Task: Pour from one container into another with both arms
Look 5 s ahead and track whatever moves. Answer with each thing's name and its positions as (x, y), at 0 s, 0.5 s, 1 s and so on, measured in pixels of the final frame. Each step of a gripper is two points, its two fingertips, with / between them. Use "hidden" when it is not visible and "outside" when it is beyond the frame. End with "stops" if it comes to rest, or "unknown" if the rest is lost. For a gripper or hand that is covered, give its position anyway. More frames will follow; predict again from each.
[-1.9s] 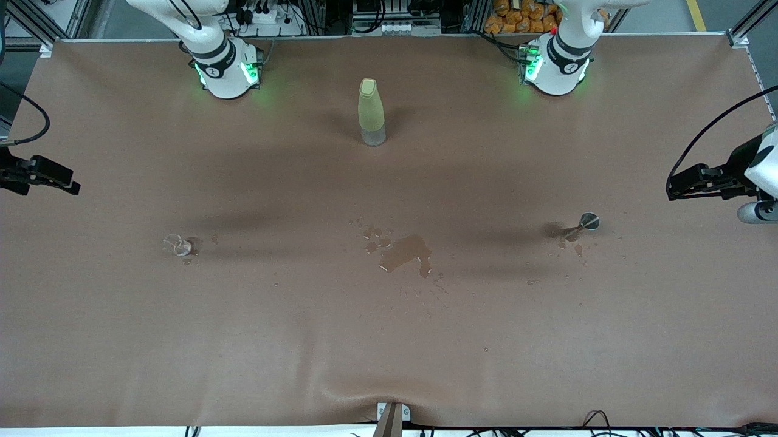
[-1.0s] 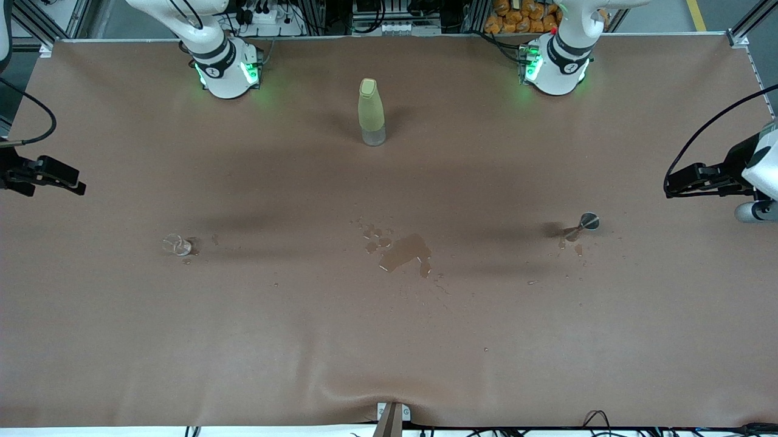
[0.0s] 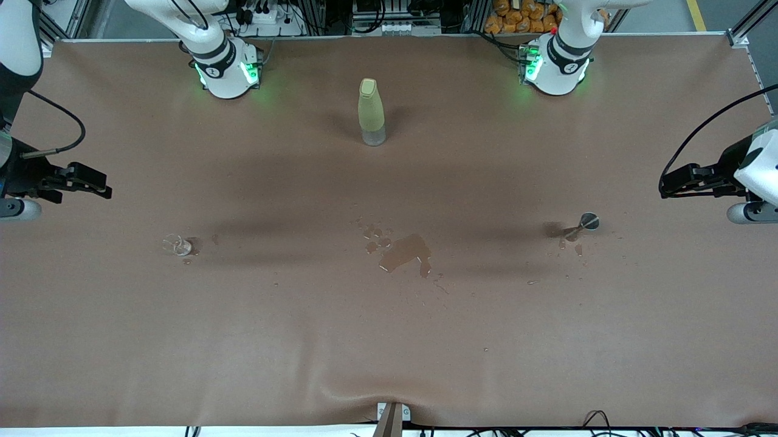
robot's left gripper: (663, 194)/(711, 193) (659, 195)/(707, 193) (656, 195)/(704, 194) (656, 195)/(704, 194) (656, 196)/(704, 207) (669, 196)/(708, 223) (662, 204)/(680, 244) (643, 224)/(648, 264) (614, 226)/(614, 258) (598, 215)/(598, 245) (597, 212)/(596, 242)
robot's right gripper: (62, 199)/(108, 194) (64, 204)/(109, 195) (75, 213)/(114, 197) (100, 224)/(128, 194) (101, 233)/(121, 196) (114, 247)/(125, 208) (135, 240)/(142, 204) (146, 258)/(155, 225) (163, 258)/(170, 226) (172, 259)/(179, 228) (173, 262)/(180, 231)

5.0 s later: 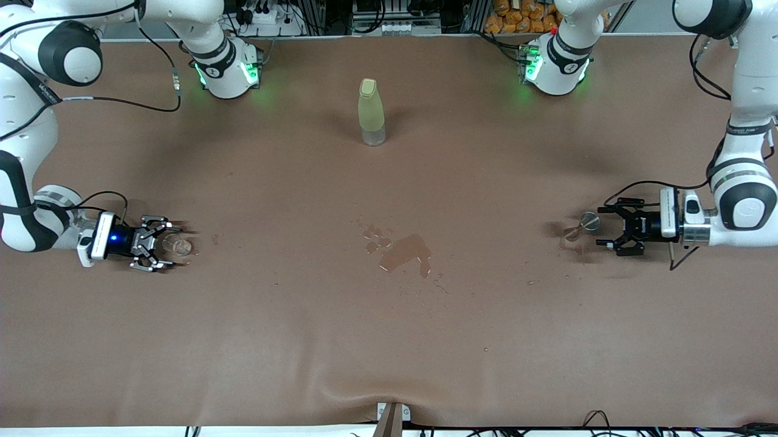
small clear glass: (179, 245) (179, 245) (190, 249) (219, 260) (249, 271) (291, 274) (344, 271) (374, 272) (352, 282) (334, 281) (325, 254)
metal jigger: (582, 227) (582, 227) (582, 227) (582, 226) (582, 226) (581, 229) (577, 234) (560, 242) (510, 254) (455, 262) (398, 260)
robot's left gripper: (598, 212)/(597, 242) (583, 210)/(582, 240) (578, 210)/(576, 239) (580, 211)/(579, 235) (577, 215)/(577, 233) (575, 221)/(575, 230) (579, 228)/(579, 236) (556, 243)/(556, 250) (515, 257)/(515, 265) (448, 263)/(449, 271) (393, 261)/(393, 269)
robot's right gripper: (173, 262)/(180, 231) (181, 255)/(185, 238) (182, 254)/(185, 238) (197, 263)/(199, 245) (241, 281)/(243, 262) (300, 288)/(303, 269) (352, 292)/(357, 273) (390, 283)/(397, 265) (368, 296)/(375, 278) (342, 297)/(347, 277) (335, 268)/(338, 246)

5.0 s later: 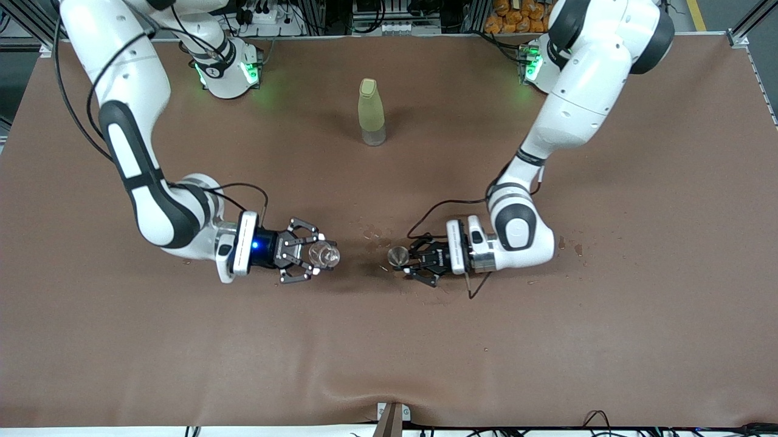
small clear glass: (325, 255) (333, 233) (340, 217) (343, 216) (345, 222) (348, 225) (350, 225) stops
metal jigger: (399, 260) (374, 253) (359, 249) stops
robot's left gripper: (394, 261)/(394, 269) (364, 254)/(365, 262) (356, 251)/(357, 259) stops
robot's right gripper: (335, 269)/(339, 247) (342, 235)/(344, 213) (351, 228)/(353, 207) (354, 226)/(355, 205) (356, 231)/(358, 211) (359, 233)/(362, 215) (361, 232)/(364, 215) (360, 232)/(363, 217) (361, 233)/(364, 219) (363, 232)/(365, 221) (365, 233)/(369, 224)

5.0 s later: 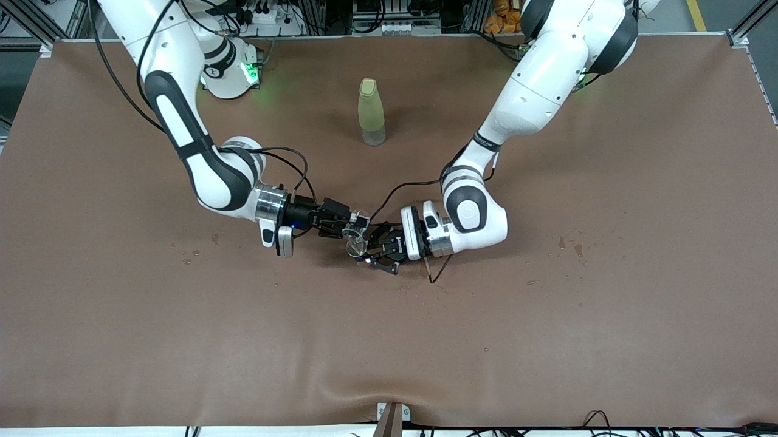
small clear glass: (355, 228) (357, 228) (358, 229) (359, 229) (359, 231) (354, 233) (310, 240) (265, 248) (229, 248) (197, 245) (181, 244)
metal jigger: (357, 250) (357, 250) (357, 250) (357, 250) (357, 250) (364, 258) (385, 263) (405, 268) (457, 259) (522, 244) (569, 235)
robot's left gripper: (354, 252)/(355, 259) (354, 252)/(355, 259) (354, 252)/(355, 259) (354, 252)/(355, 259) (354, 252)/(355, 259) (359, 260)/(360, 268) (359, 260)/(360, 268) (391, 270)/(393, 278) (456, 264)/(457, 272) (519, 243)/(519, 251) (570, 233)/(571, 240)
robot's right gripper: (365, 233)/(369, 224) (367, 233)/(370, 226) (368, 233)/(370, 230) (368, 233)/(370, 232) (368, 234)/(368, 237) (368, 233)/(368, 238) (356, 248)/(357, 242) (288, 258)/(289, 242) (230, 267)/(234, 248) (176, 256)/(181, 239) (184, 254)/(189, 238)

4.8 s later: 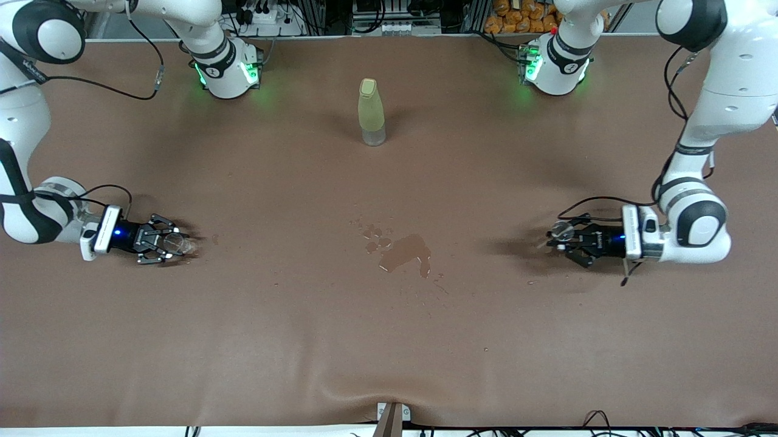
metal jigger: (556, 237) (583, 234) (603, 232) (598, 233) stops
robot's left gripper: (546, 235)/(546, 243) (591, 232)/(592, 240) (593, 231)/(594, 238) (588, 231)/(590, 238) (588, 227)/(592, 245) (602, 223)/(611, 255) (654, 210)/(662, 244) (688, 212)/(706, 244) (684, 216)/(715, 238) (667, 226)/(712, 241) (645, 229)/(687, 225)
robot's right gripper: (182, 253)/(187, 237) (183, 252)/(188, 236) (177, 257)/(184, 232) (145, 265)/(155, 233) (138, 274)/(142, 238) (127, 265)/(131, 227) (138, 256)/(151, 223) (118, 224)/(149, 200) (58, 172)/(104, 165) (18, 156)/(62, 162) (6, 157)/(52, 164)

